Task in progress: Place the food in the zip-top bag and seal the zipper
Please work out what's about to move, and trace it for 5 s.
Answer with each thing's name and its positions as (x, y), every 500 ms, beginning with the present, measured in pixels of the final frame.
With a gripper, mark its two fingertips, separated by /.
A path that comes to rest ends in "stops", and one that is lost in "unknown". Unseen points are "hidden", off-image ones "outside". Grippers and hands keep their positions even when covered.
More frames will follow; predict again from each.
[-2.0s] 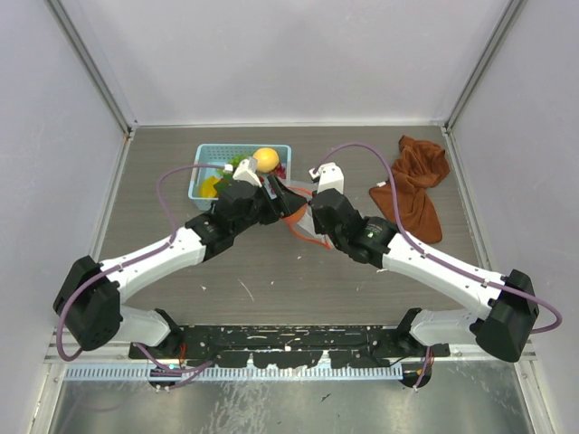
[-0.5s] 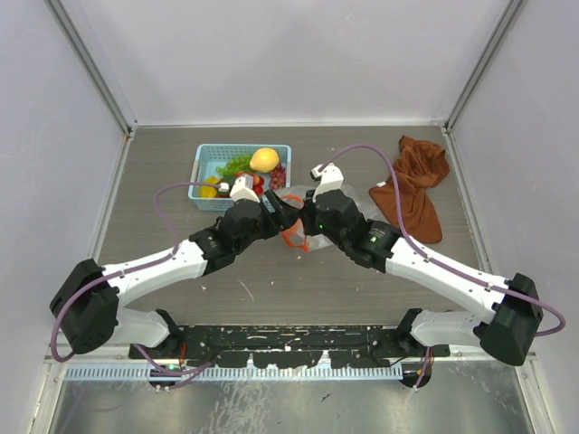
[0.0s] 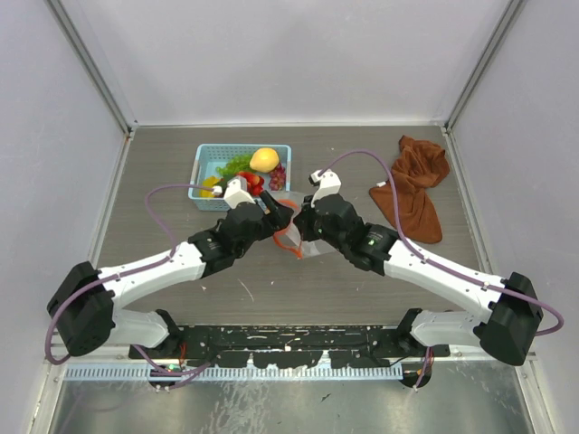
clear zip-top bag with orange zipper: (309, 225) (306, 227) (303, 228) (302, 231) (303, 233) (296, 231) (293, 228) (290, 225) (290, 222) (295, 222) (310, 219)
orange peach: (283, 214) (281, 211) (278, 212) (277, 217) (288, 231) (291, 231) (286, 230) (281, 230) (281, 230) (293, 230) (311, 227)
robot's left gripper: (268, 220)/(289, 210) (269, 211)/(289, 206) (269, 205)/(290, 210) (264, 208)/(287, 216) (260, 211)/(289, 221) (241, 216)/(270, 217) (251, 229)/(260, 229) (262, 218)/(263, 218) (264, 211)/(265, 211) (262, 208)/(268, 209) (233, 204)/(256, 205)
robot's right gripper: (295, 220)/(295, 220) (295, 227)/(295, 227) (291, 224)/(291, 224) (288, 228)/(289, 228) (289, 227)/(289, 226) (289, 225)/(289, 225) (290, 225)/(290, 225) (299, 223)/(299, 223) (317, 208)/(317, 208) (316, 203)/(316, 203) (330, 198)/(330, 198)

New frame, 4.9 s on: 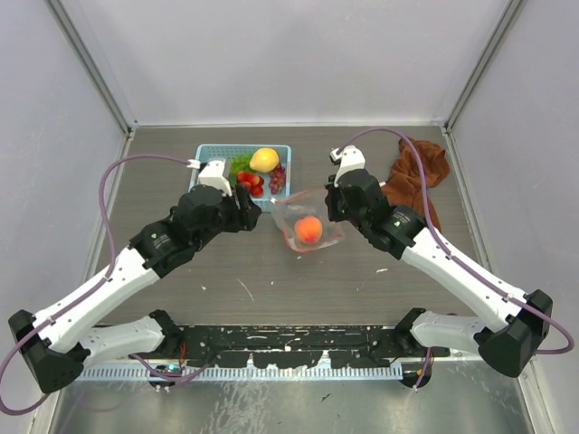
clear zip-top bag with orange zipper: (308, 221) (320, 203) (319, 207) (317, 213) (321, 216) (321, 218) (321, 218) (321, 219) (321, 225) (321, 231) (323, 232)
orange peach: (308, 229) (326, 212) (323, 217) (322, 222) (329, 223) (330, 224) (329, 225) (328, 226) (327, 231) (324, 237) (325, 239)
yellow pear: (264, 160) (264, 160) (264, 160) (264, 160) (264, 160) (264, 160) (263, 162) (264, 165) (282, 188) (301, 217) (303, 223)
robot's left gripper: (238, 207)/(259, 208) (220, 183)/(247, 180) (235, 164)/(263, 172) (251, 154)/(272, 170) (259, 158)/(276, 174) (259, 163)/(274, 176) (248, 151)/(268, 161) (255, 163)/(277, 176) (282, 184)/(299, 207) (299, 208)/(312, 231) (299, 214)/(313, 235)
robot's right gripper: (328, 199)/(328, 199) (337, 194)/(337, 194) (335, 196)/(335, 196) (331, 204)/(331, 204) (330, 209)/(330, 209) (331, 209)/(331, 209) (331, 209)/(331, 209) (330, 211)/(330, 211) (324, 217)/(325, 217) (319, 221)/(319, 221) (317, 223)/(317, 223)

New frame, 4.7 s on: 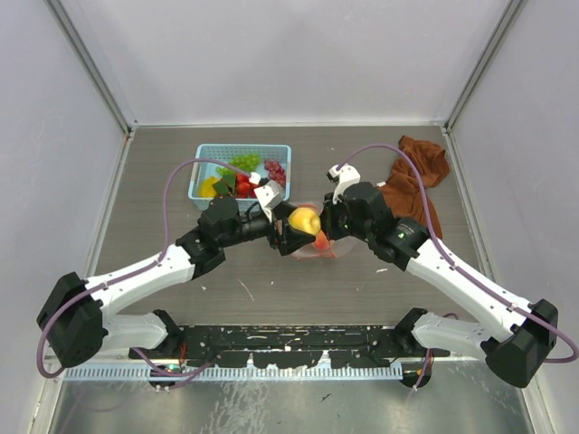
clear zip-top bag with orange zipper: (322, 231) (324, 233) (324, 234) (317, 232) (316, 232) (313, 231) (306, 227) (305, 225) (300, 226) (295, 228) (295, 229)
orange peach: (323, 239) (326, 240) (329, 241) (327, 241) (327, 241) (322, 240) (304, 236) (298, 237) (287, 239) (277, 242) (283, 246)
yellow pear: (304, 222) (302, 224) (301, 229) (306, 240) (305, 240) (304, 237) (298, 228) (305, 228) (301, 233) (298, 238) (304, 238)
robot's left gripper: (302, 213)/(314, 235) (295, 212)/(310, 232) (291, 215)/(310, 237) (276, 216)/(300, 233) (262, 237)/(285, 240) (282, 246)/(285, 246) (289, 226)/(290, 226) (285, 229)/(286, 229) (284, 240)/(286, 240) (277, 227)/(278, 227) (276, 235)/(277, 235)
robot's right gripper: (318, 222)/(318, 222) (317, 222)/(317, 222) (316, 222)/(316, 222) (316, 221)/(316, 221) (315, 222)/(315, 222) (315, 222)/(315, 222) (328, 224)/(328, 224) (332, 216)/(332, 216) (327, 224)/(328, 224) (329, 221)/(329, 221) (320, 223)/(320, 223)

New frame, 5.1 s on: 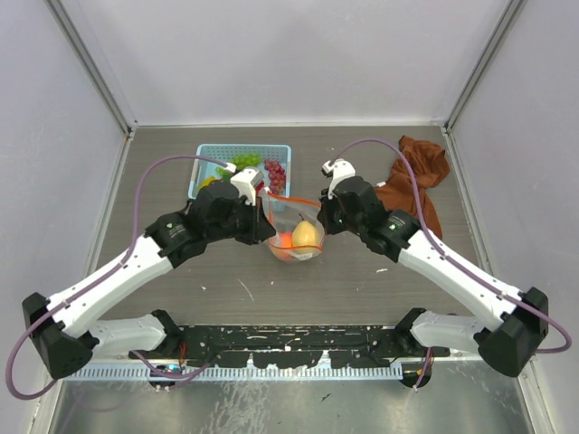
clear zip-top bag with orange zipper: (295, 228) (299, 229) (303, 232) (304, 230) (310, 227) (315, 224) stops
orange peach: (285, 245) (296, 242) (301, 237) (300, 237) (307, 233) (310, 232) stops
yellow pear: (305, 237) (316, 235) (321, 239) (323, 240) (330, 238) (333, 236) stops
robot's left gripper: (274, 230)/(275, 231) (272, 234)/(273, 234) (279, 244)/(281, 244) (275, 228)/(276, 229) (278, 235)/(279, 235) (269, 232)/(281, 234) (227, 202)/(252, 206) (190, 172)/(215, 173) (199, 174)/(216, 176) (201, 185)/(220, 188) (202, 191)/(223, 195)
robot's right gripper: (320, 216)/(320, 216) (322, 213)/(322, 213) (322, 223)/(322, 223) (328, 213)/(328, 213) (336, 212)/(336, 212) (337, 212)/(337, 212) (337, 212)/(337, 212) (336, 212)/(336, 212) (332, 216)/(332, 216) (328, 218)/(328, 217) (326, 219)/(326, 218)

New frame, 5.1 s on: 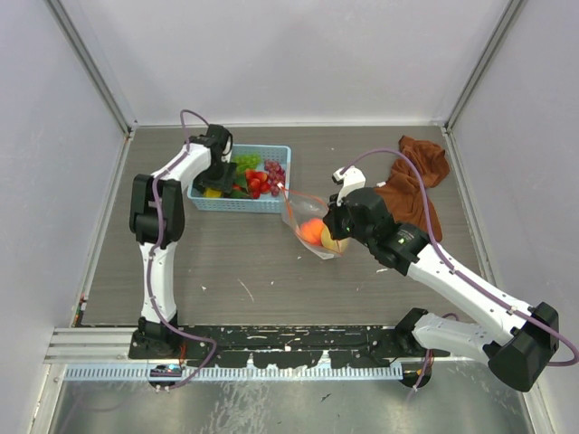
yellow starfruit: (213, 188) (214, 188) (208, 176) (230, 179) (265, 185) (291, 200) (305, 214) (305, 224) (306, 235) (306, 243) (306, 243)
robot's left gripper: (204, 193)/(224, 197) (206, 193)/(223, 196) (199, 172)/(217, 173) (225, 174)/(243, 176) (263, 183)/(278, 194) (301, 191)/(309, 211) (307, 202)/(313, 223) (302, 202)/(311, 228) (296, 197)/(309, 225) (279, 210)/(297, 226) (278, 234)/(296, 235)

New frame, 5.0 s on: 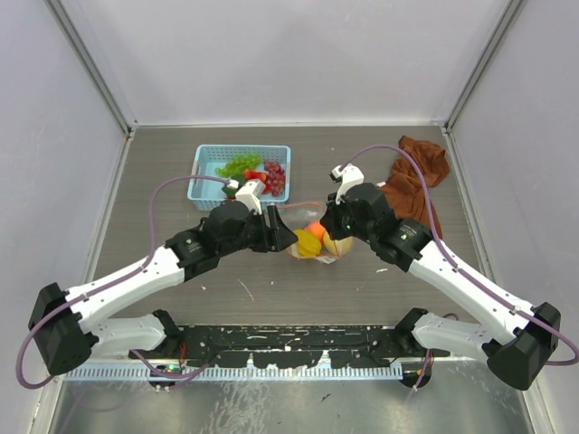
clear zip-top bag with orange zipper: (315, 232) (311, 234) (305, 239) (304, 236) (309, 230) (319, 230) (329, 230) stops
orange peach: (318, 234) (310, 240) (289, 254) (289, 249) (296, 236) (314, 233) (333, 231) stops
yellow pear: (338, 241) (331, 245) (313, 257) (311, 255) (319, 246) (335, 243) (355, 240) stops
yellow starfruit: (306, 243) (300, 246) (285, 252) (284, 249) (290, 244) (308, 240) (326, 241) stops
robot's left gripper: (281, 236)/(296, 237) (294, 237)/(295, 237) (296, 229)/(297, 229) (281, 227)/(282, 226) (285, 229)/(286, 229) (288, 230)/(292, 230) (268, 206)/(280, 206) (262, 182)/(276, 181) (266, 176)/(278, 175) (265, 185)/(282, 184) (269, 189)/(276, 189)
robot's right gripper: (323, 221)/(323, 221) (328, 220)/(328, 220) (336, 221)/(336, 221) (333, 222)/(333, 222) (345, 214)/(345, 214) (348, 213)/(348, 213) (348, 212)/(348, 212) (345, 212)/(345, 212) (343, 213)/(343, 213) stops

